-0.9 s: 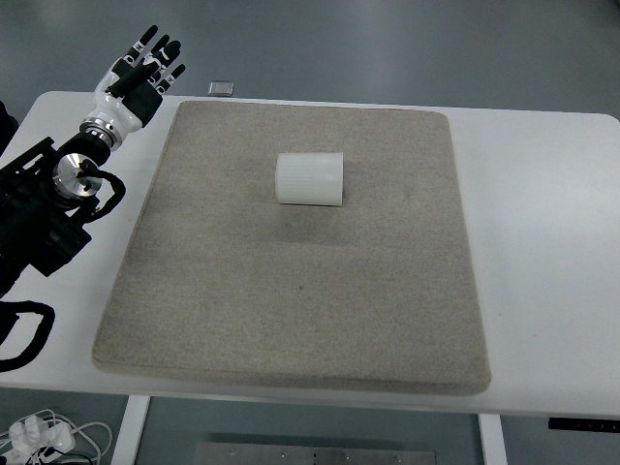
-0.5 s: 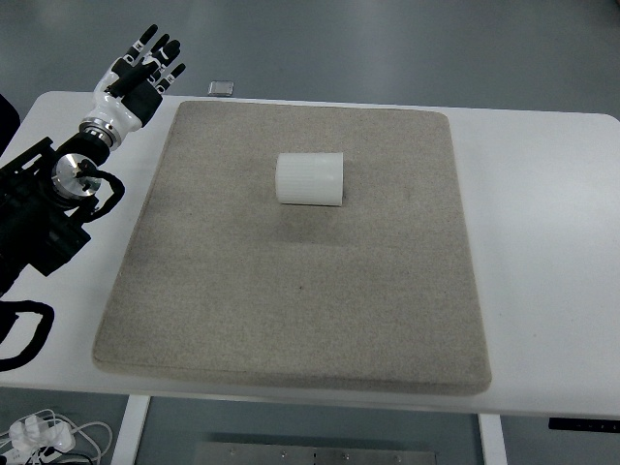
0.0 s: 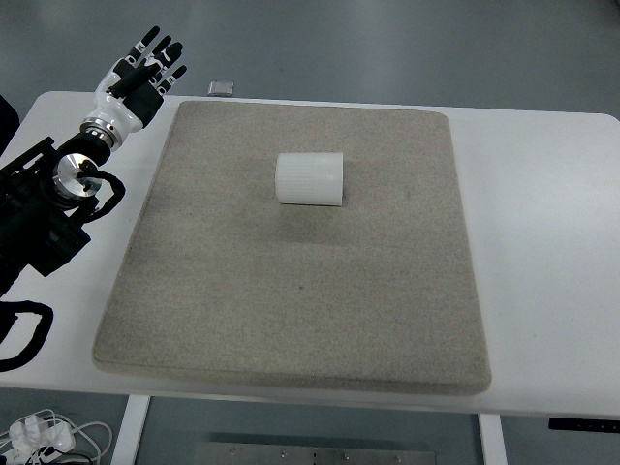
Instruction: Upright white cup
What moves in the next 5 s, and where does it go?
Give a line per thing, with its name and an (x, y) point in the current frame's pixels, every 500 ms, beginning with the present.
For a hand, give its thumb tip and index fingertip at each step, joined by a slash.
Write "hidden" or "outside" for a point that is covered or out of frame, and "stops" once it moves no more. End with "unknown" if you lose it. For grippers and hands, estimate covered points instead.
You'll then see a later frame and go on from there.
white cup: (309, 179) (309, 179) (309, 179) (309, 179) (309, 179) (307, 180) (306, 181) (306, 182) (302, 181) (305, 175) (324, 152)
black and white robot hand: (180, 45)/(157, 27) (227, 28)/(201, 0) (269, 63)/(266, 13) (292, 149)/(332, 76) (302, 186)/(350, 126) (306, 199)/(352, 145) (309, 209)/(353, 158) (309, 216)/(353, 166) (306, 209)/(346, 170) (312, 203)/(350, 163) (335, 172)/(362, 125)

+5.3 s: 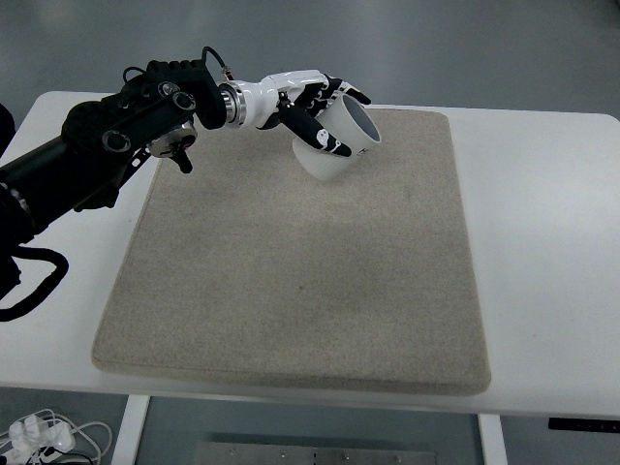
white cup: (336, 138) (336, 118) (327, 112) (312, 135) (313, 158) (310, 168) (307, 170) (303, 172) stops
black and white robot hand: (350, 153)/(370, 102) (346, 129)/(359, 71) (333, 126)/(340, 61) (320, 149)/(323, 88) (322, 173)/(324, 115) (321, 183)/(321, 123) (320, 181)/(317, 116) (321, 176)/(314, 102) (301, 125)/(290, 46) (244, 25)/(213, 1) (199, 0)/(158, 0)

